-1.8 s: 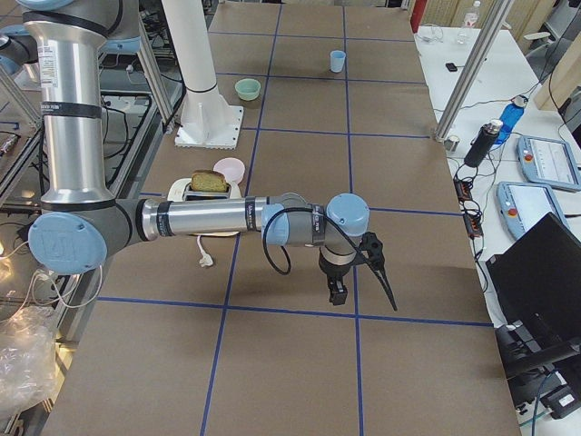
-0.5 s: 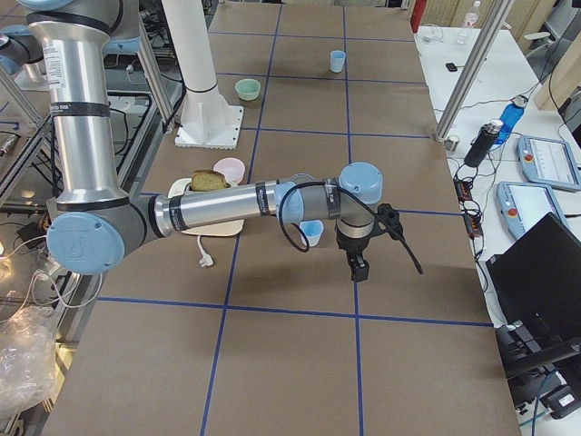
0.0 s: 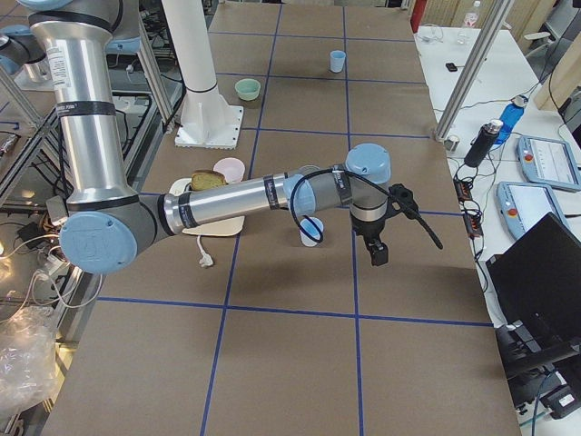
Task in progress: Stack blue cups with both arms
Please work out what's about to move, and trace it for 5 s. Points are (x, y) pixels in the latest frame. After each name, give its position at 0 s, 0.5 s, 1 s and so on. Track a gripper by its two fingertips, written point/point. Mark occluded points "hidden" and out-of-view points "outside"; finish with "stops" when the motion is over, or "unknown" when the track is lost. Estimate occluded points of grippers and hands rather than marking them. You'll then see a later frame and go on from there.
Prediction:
light blue cup: (338, 61) (338, 61) (338, 61) (338, 61) (338, 61) (338, 60) (334, 70) (327, 91) (320, 111) (317, 116) (313, 120)
robot's left gripper: outside outside/(344, 4) (342, 24)/(339, 31) (341, 40)/(339, 48) (341, 50)/(339, 56) (340, 57)/(340, 57) (344, 54)/(344, 54) (338, 77)/(338, 77) (321, 106)/(321, 106) (315, 115)/(315, 115) (314, 116)/(314, 117)
robot's right gripper: (361, 236)/(376, 263) (364, 231)/(379, 257) (364, 229)/(377, 254) stops

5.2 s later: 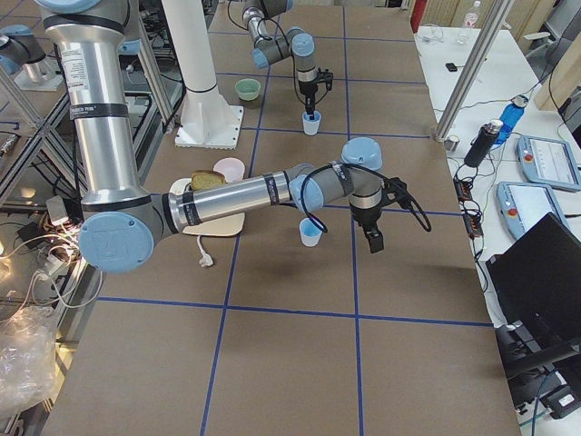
light blue cup: (310, 232) (310, 232) (310, 232) (310, 232) (310, 232) (310, 232) (310, 232) (313, 228) (315, 201) (316, 160) (316, 119)
robot's left gripper: (314, 113)/(314, 118) (329, 85)/(327, 96) (353, 35)/(349, 44) outside/(347, 3) outside outside outside outside outside outside outside
robot's right gripper: (363, 226)/(375, 251) (366, 217)/(379, 240) (360, 207)/(373, 230) (343, 205)/(354, 228) (324, 213)/(334, 236) (315, 223)/(326, 244) (313, 230)/(322, 247) (316, 237)/(317, 239) (331, 205)/(331, 206) (343, 138)/(343, 139) (325, 105)/(325, 105)

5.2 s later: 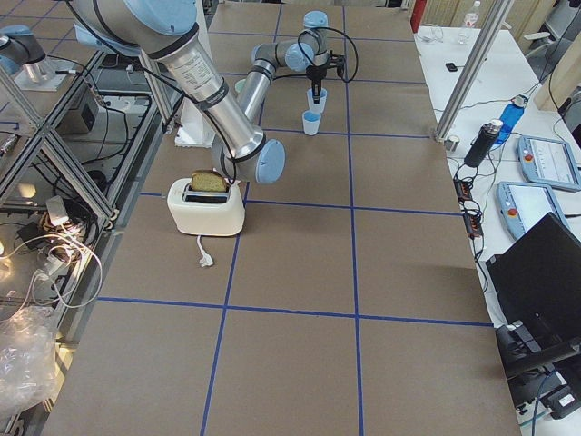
light blue cup: (317, 101) (314, 109) (311, 116) stops
robot's right gripper: (317, 104)/(317, 104) (310, 113)/(310, 113) (308, 117)/(308, 119) (314, 111)/(313, 121) (346, 115)/(349, 129) (379, 158)/(390, 177) (363, 225)/(374, 250) (330, 268)/(334, 297) (325, 277)/(326, 306) stops

